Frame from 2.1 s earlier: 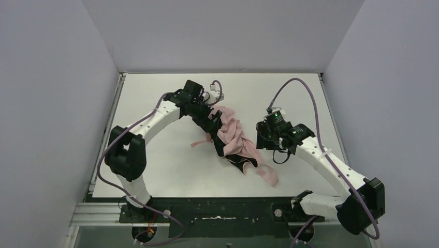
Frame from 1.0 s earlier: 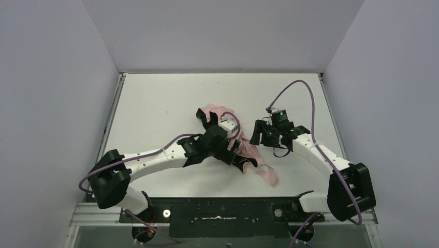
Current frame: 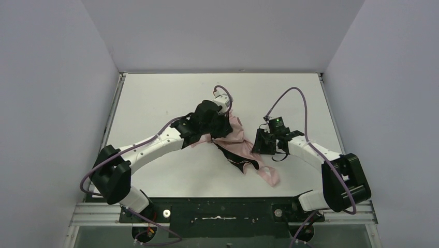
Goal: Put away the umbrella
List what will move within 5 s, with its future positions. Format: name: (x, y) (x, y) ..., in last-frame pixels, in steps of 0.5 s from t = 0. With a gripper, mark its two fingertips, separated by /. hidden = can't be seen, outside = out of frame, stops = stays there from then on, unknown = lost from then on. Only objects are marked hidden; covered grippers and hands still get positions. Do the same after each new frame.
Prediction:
robot's left gripper: (232, 129)/(232, 129) (233, 105)/(234, 105) (232, 103)/(232, 103) (228, 91)/(229, 91) (225, 108)/(225, 108) (212, 129)/(221, 132) (203, 84)/(218, 97) (210, 105)/(217, 117) (214, 127)/(221, 140) (216, 129)/(223, 141) (217, 131)/(222, 140)
robot's right gripper: (253, 151)/(259, 152) (251, 151)/(262, 153) (250, 149)/(262, 150) (251, 147)/(263, 148) (255, 150)/(267, 151) (256, 154)/(269, 154) (256, 151)/(270, 151) (256, 153)/(270, 152) (255, 153)/(270, 153) (256, 159)/(271, 160) (258, 162)/(262, 162)

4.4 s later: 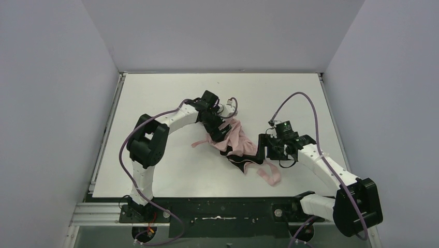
pink and black folding umbrella: (233, 142) (233, 141) (233, 141) (231, 140) (229, 138) (229, 137) (223, 131) (219, 128) (219, 129) (220, 130) (226, 134)
robot's left gripper: (216, 128)/(223, 141) (217, 131)/(222, 140) (219, 134)/(220, 135) (218, 134)/(220, 135) (215, 129)/(217, 131) (214, 127)/(216, 129) (207, 124)/(209, 125) (200, 121)/(202, 122) (200, 121)/(202, 122) (201, 121)/(203, 122) (208, 123)/(209, 125)
robot's right gripper: (256, 157)/(271, 158) (256, 162)/(264, 163) (256, 165)/(258, 165) (254, 172)/(256, 172) (248, 173)/(259, 170) (255, 170)/(269, 168) (256, 174)/(259, 173) (262, 157)/(264, 156) (256, 173)/(258, 172) (249, 184)/(256, 180) (261, 148)/(275, 150)

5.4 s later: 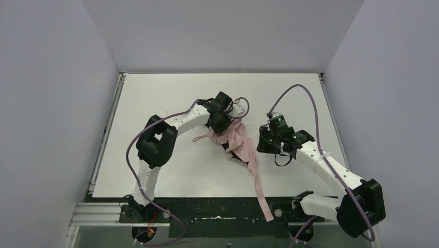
pink and black folding umbrella: (235, 140) (231, 137) (228, 135) (224, 134) (227, 136) (232, 138) (233, 142) (233, 148) (234, 153) stops
robot's left gripper: (218, 129)/(220, 131) (218, 131)/(220, 133) (218, 132)/(220, 133) (219, 133)/(221, 134) (220, 133)/(221, 135) (221, 134)/(222, 136) (222, 138)/(223, 140) (228, 148)/(228, 150) stops
robot's right gripper: (257, 149)/(264, 150) (247, 158)/(249, 158) (245, 154)/(247, 155) (225, 144)/(226, 144) (215, 143)/(217, 143) (241, 149)/(247, 149) (274, 133)/(289, 139) (257, 110)/(273, 112) (246, 129)/(258, 120) (243, 148)/(254, 139) (237, 156)/(246, 148)

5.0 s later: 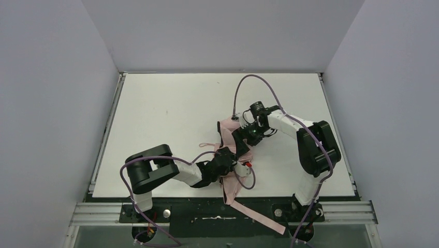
pink and black folding umbrella: (233, 156) (230, 157) (231, 149) (231, 146) (230, 152) (230, 153) (230, 153) (229, 152) (226, 150) (225, 148) (225, 144)
robot's left gripper: (228, 148)/(228, 150) (224, 145)/(225, 150) (216, 132)/(222, 143) (184, 123)/(197, 130) (185, 114)/(200, 121) (198, 120)/(210, 127) (206, 137)/(217, 140) (215, 139)/(216, 139) (214, 155)/(215, 156) (220, 165)/(221, 165) (210, 183)/(211, 183)
robot's right gripper: (237, 156)/(246, 148) (238, 155)/(241, 152) (239, 149)/(241, 146) (242, 141)/(244, 137) (239, 144)/(239, 140) (238, 143)/(237, 139) (237, 143)/(237, 139) (238, 143)/(238, 139) (237, 141)/(238, 137) (234, 141)/(236, 137) (237, 137)/(238, 133)

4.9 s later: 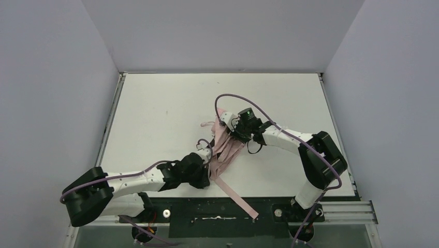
pink and black folding umbrella: (225, 143) (225, 147) (224, 152) (224, 153) (225, 153) (225, 153) (226, 154) (227, 154) (229, 153) (229, 152) (228, 149)
robot's left gripper: (209, 183)/(210, 183) (193, 152)/(200, 154) (194, 119)/(207, 128) (209, 118)/(215, 131) (217, 132)/(221, 145) (221, 138)/(224, 151) (221, 141)/(222, 148) (223, 143)/(224, 147) (222, 142)/(224, 147) (221, 141)/(223, 146) (219, 134)/(221, 138)
robot's right gripper: (237, 137)/(238, 134) (236, 138)/(237, 135) (234, 140)/(234, 137) (233, 141)/(232, 137) (233, 141)/(232, 137) (233, 140)/(232, 137) (232, 139)/(232, 135) (236, 142)/(236, 133) (244, 140)/(251, 131) (248, 158)/(261, 157) (245, 173)/(257, 173)

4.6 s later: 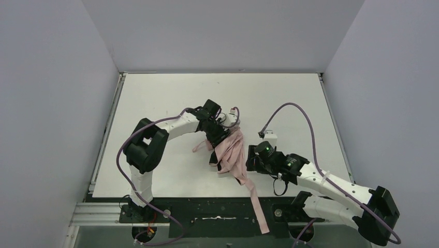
pink and black folding umbrella: (229, 152) (228, 148) (227, 145) (226, 142) (227, 141) (228, 140) (230, 144) (232, 149) stops
robot's left gripper: (221, 140)/(223, 145) (218, 133)/(220, 138) (218, 132)/(221, 137) (216, 129)/(219, 133) (216, 128)/(219, 132) (219, 126)/(221, 131) (225, 131)/(227, 136) (229, 136)/(229, 141) stops
robot's right gripper: (246, 164)/(260, 164) (245, 174)/(258, 174) (245, 176)/(247, 176) (236, 181)/(237, 180) (240, 178)/(242, 178) (246, 155)/(256, 154) (266, 108)/(284, 110) (245, 115)/(257, 108) (240, 135)/(248, 126) (236, 146)/(243, 137) (239, 147)/(241, 144)

